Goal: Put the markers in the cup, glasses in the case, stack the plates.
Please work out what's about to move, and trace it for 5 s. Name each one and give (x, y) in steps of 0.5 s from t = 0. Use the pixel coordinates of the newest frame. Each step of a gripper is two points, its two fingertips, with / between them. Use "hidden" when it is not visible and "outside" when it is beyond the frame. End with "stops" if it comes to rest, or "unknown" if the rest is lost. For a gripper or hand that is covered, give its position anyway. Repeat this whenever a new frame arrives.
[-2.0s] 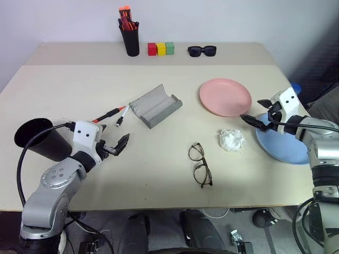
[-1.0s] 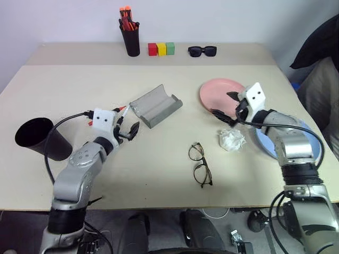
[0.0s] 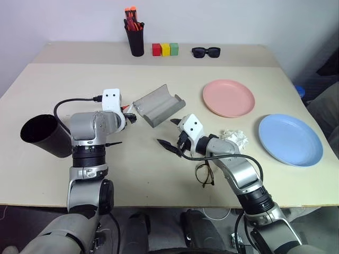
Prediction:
white marker with black cap: (127, 114) (123, 103) (17, 44) (7, 102) (14, 110) (52, 135) (51, 134) (55, 133) stops
red and black marker: (111, 114) hidden (106, 112) (106, 112) (106, 112) (105, 112) (103, 112) (106, 111) hidden hidden (11, 95)
left gripper: (115, 116)/(130, 116) (121, 108)/(125, 108) (25, 61)/(31, 60) (11, 110)/(17, 108) (21, 124)/(28, 121) (22, 121)/(53, 109) (60, 103)/(92, 92) (93, 113)/(112, 110) (101, 113)/(105, 113) (57, 108)/(62, 107) (13, 103)/(20, 101)
right gripper: (157, 139)/(170, 120) (156, 138)/(170, 119) (155, 132)/(169, 114) (140, 135)/(150, 112) (136, 140)/(146, 116) (139, 137)/(151, 114) (146, 126)/(160, 108) (148, 131)/(163, 113) (151, 134)/(165, 115) (144, 138)/(155, 116) (136, 142)/(145, 117)

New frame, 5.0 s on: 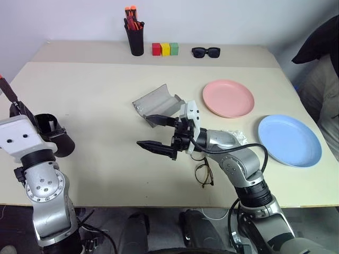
red and black marker: (11, 95) (35, 108) hidden (43, 128) (45, 126) (47, 125) (50, 124) stops
gray glasses case: (159, 106) (159, 106) (160, 106) (160, 106) (160, 106) (165, 112) (170, 120) (171, 122) stops
left gripper: (13, 103)/(20, 101) (12, 114)/(33, 109) (30, 83)/(48, 80) (129, 98)/(147, 103) (162, 109)/(174, 116) (169, 122)/(172, 125) (168, 134)/(170, 137) (167, 134)/(169, 138) (166, 134)/(169, 138) (166, 133)/(169, 138) (168, 130)/(171, 143)
right gripper: (136, 142)/(145, 117) (137, 142)/(145, 117) (138, 141)/(147, 118) (181, 129)/(194, 108) (199, 136)/(213, 115) (201, 142)/(215, 120) (201, 144)/(213, 123) (200, 146)/(213, 125) (200, 148)/(213, 128) (199, 150)/(212, 130) (200, 149)/(215, 130)

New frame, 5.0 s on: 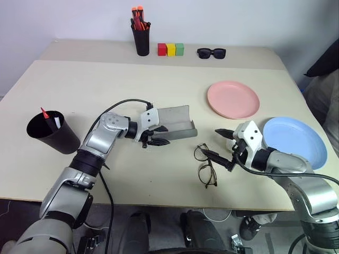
thin-framed eyeglasses: (205, 166) (205, 166) (205, 166) (203, 164) (187, 148) (167, 129) stops
left gripper: (168, 130)/(171, 143) (164, 131)/(167, 143) (162, 151)/(166, 164) (158, 153)/(163, 165) (151, 147)/(157, 158) (142, 140)/(151, 149) (137, 139)/(146, 147) (136, 131)/(145, 139) (132, 137)/(141, 146) (130, 140)/(140, 149) (130, 141)/(139, 150)
right gripper: (200, 149)/(215, 130) (205, 160)/(218, 144) (200, 167)/(214, 155) (204, 161)/(205, 159) (188, 146)/(189, 144) (167, 128)/(169, 125) (167, 135)/(164, 122) (166, 125)/(166, 105) (165, 121)/(166, 116) (163, 127)/(167, 116) (162, 130)/(165, 117)

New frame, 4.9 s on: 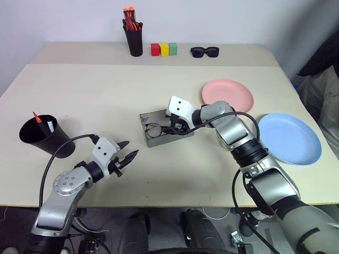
gray glasses case: (166, 128) (166, 129) (166, 128) (167, 128) (169, 129) (170, 130) (170, 131) (172, 134) (172, 137) stops
thin-framed eyeglasses: (165, 129) (165, 128) (164, 127) (169, 130) (171, 133) (172, 133) (172, 133) (172, 133) hidden hidden hidden
pink plate: (228, 98) (228, 98) (228, 98) (228, 98) (228, 98) (228, 98) (228, 98) (228, 98) (228, 98) (230, 97) (260, 89)
left gripper: (130, 141)/(139, 150) (130, 142)/(139, 150) (132, 139)/(141, 147) (131, 140)/(141, 148) (133, 128)/(137, 130) (142, 121)/(145, 122) (154, 116)/(157, 118) (165, 119)/(168, 121) (167, 118)/(170, 120) (155, 117)/(158, 118) (157, 114)/(160, 115)
right gripper: (162, 130)/(166, 116) (163, 127)/(164, 123) (163, 125)/(165, 122) (167, 130)/(169, 127) (166, 126)/(165, 109) (177, 128)/(181, 109) (192, 133)/(201, 115) (204, 134)/(217, 119) (207, 117)/(218, 106) (216, 113)/(221, 107) (246, 113)/(249, 108)

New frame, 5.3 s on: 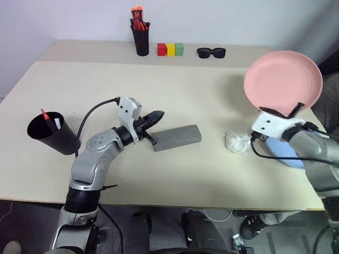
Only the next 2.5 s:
pink plate: (283, 84) (295, 129) (297, 141) stops
left gripper: (162, 111)/(164, 112) (173, 111)/(176, 113) (177, 119)/(179, 121) (177, 126)/(180, 127) stops
right gripper: (266, 113)/(269, 108) (279, 143)/(282, 137) (244, 151)/(255, 133) (238, 147)/(245, 138) (270, 143)/(275, 138) (293, 142)/(298, 137)

